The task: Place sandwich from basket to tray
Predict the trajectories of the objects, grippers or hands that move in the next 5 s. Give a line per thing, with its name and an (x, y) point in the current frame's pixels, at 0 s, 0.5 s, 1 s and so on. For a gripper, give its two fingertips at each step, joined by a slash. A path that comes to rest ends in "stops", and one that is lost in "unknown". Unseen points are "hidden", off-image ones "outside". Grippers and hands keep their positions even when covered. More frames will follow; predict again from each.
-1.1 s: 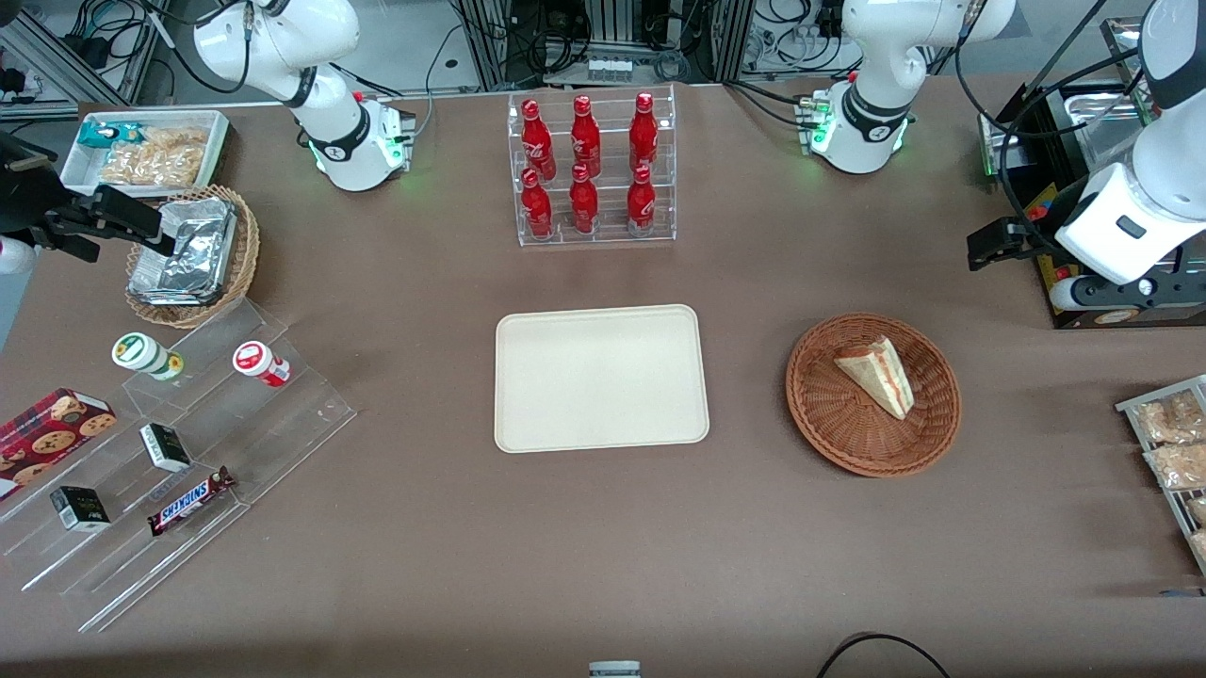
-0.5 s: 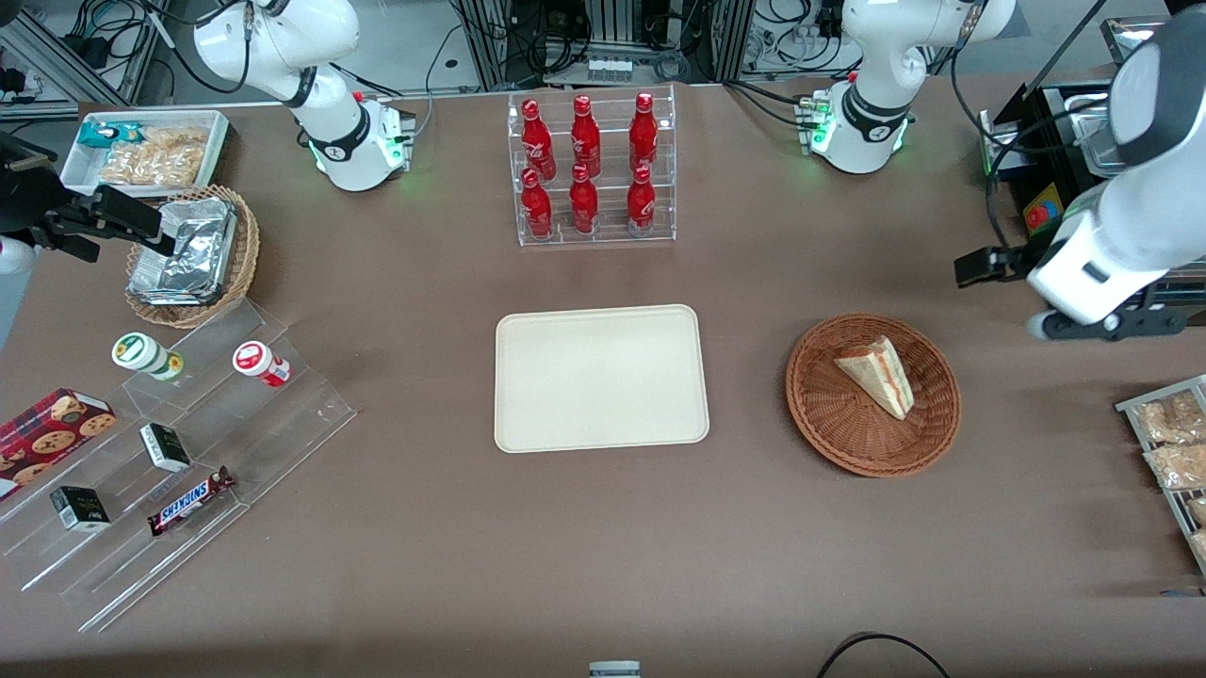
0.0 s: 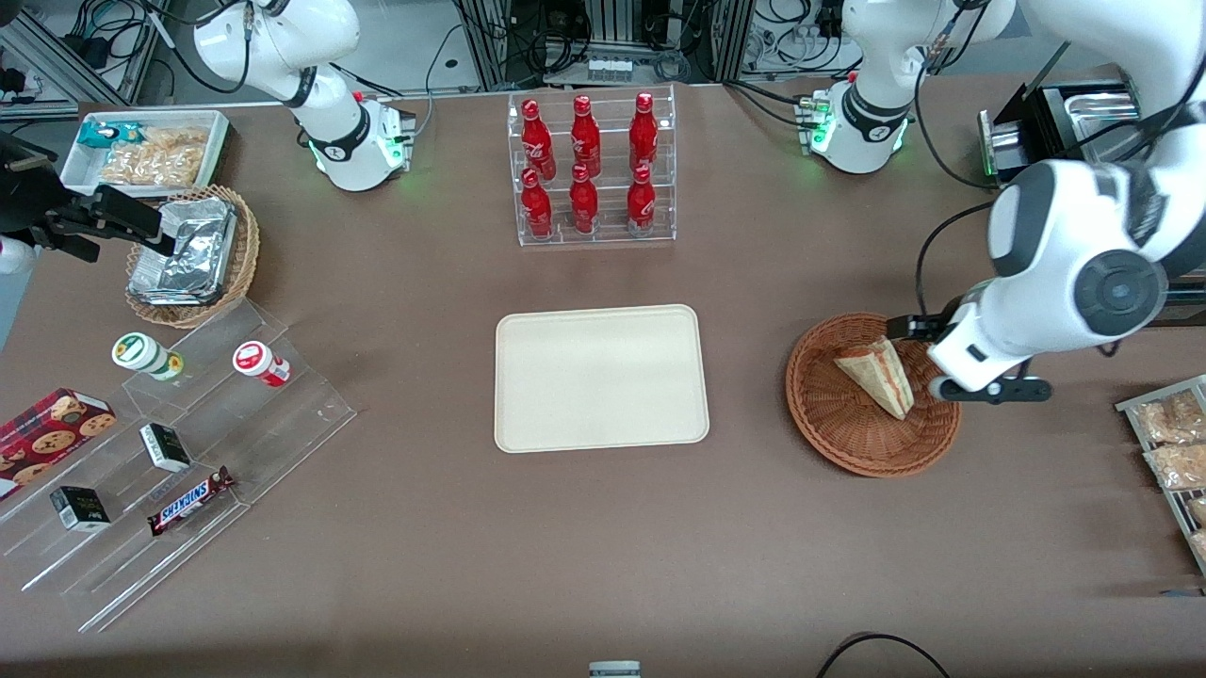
wrapped triangular sandwich: (876, 375) (876, 375) (876, 375) (876, 375) (876, 375) (876, 375) (876, 375) (875, 373) (855, 368) (799, 371) hidden
gripper: (897, 334)/(960, 333) (870, 349)/(927, 344) (877, 356)/(926, 333) (883, 371)/(910, 329) (876, 379)/(901, 337) (865, 386)/(888, 346) (863, 379)/(882, 345) (869, 368)/(874, 360) (860, 348)/(870, 343) (793, 355)/(801, 353) (694, 356)/(702, 354)

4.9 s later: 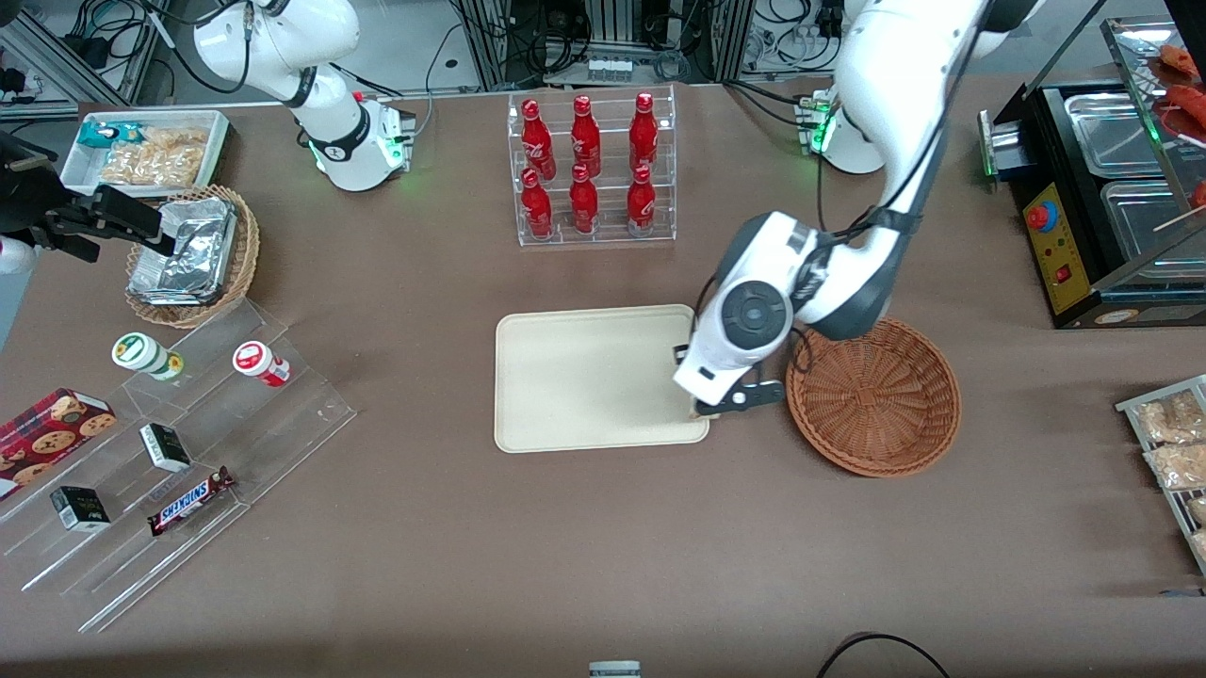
wrapped triangular sandwich: hidden (627, 373) (609, 373) (597, 373) stops
gripper: (706, 356)/(714, 354) (630, 351)/(638, 348) (602, 356)/(610, 353) (588, 349)/(596, 347) (583, 356)/(606, 349) (568, 357)/(619, 341) (624, 361)/(677, 338) (740, 365)/(799, 345) (827, 338)/(891, 322) (900, 291)/(970, 280) (975, 238)/(1050, 232)

